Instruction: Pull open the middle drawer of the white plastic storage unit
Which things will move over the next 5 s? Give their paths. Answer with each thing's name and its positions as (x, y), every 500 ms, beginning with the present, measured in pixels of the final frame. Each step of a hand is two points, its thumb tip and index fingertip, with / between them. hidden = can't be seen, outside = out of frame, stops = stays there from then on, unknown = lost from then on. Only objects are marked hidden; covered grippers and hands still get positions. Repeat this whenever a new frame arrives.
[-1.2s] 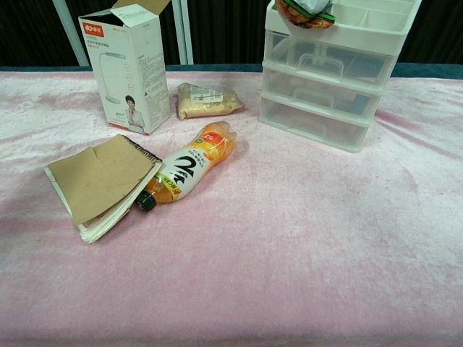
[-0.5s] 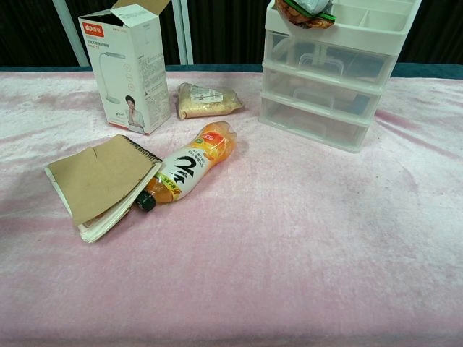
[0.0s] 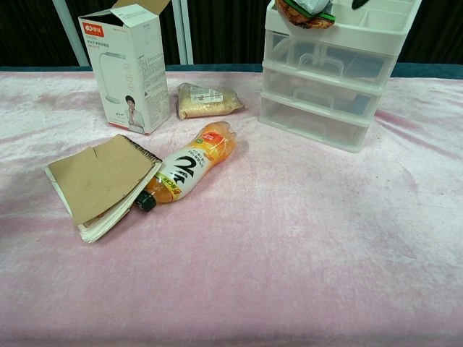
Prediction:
clear plastic drawer: (330, 57) (330, 57) (330, 57) (330, 57) (330, 57) (330, 57) (330, 57) (329, 57) (326, 57) (320, 58) (314, 61)
robot hand with orange fingertips: outside (336, 115)/(306, 55) (302, 106)/(291, 69) (294, 98)/(293, 69) (298, 94)/(297, 69) (303, 93)/(300, 71) (302, 91)/(301, 68) (297, 91)/(300, 67) (292, 92)/(295, 67) (285, 94)/(288, 69) (277, 100)/(279, 73)

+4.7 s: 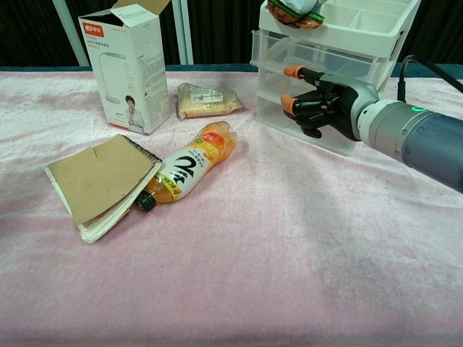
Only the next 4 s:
clear plastic drawer: (318, 59) (312, 62) (305, 67) (301, 73) (298, 77) stops
robot hand with orange fingertips: (282, 96)/(284, 71) (274, 102)/(275, 74) (263, 112)/(263, 80) (259, 123)/(258, 90) (258, 138)/(256, 105) (279, 161)/(272, 130) (355, 183)/(338, 149) outside outside

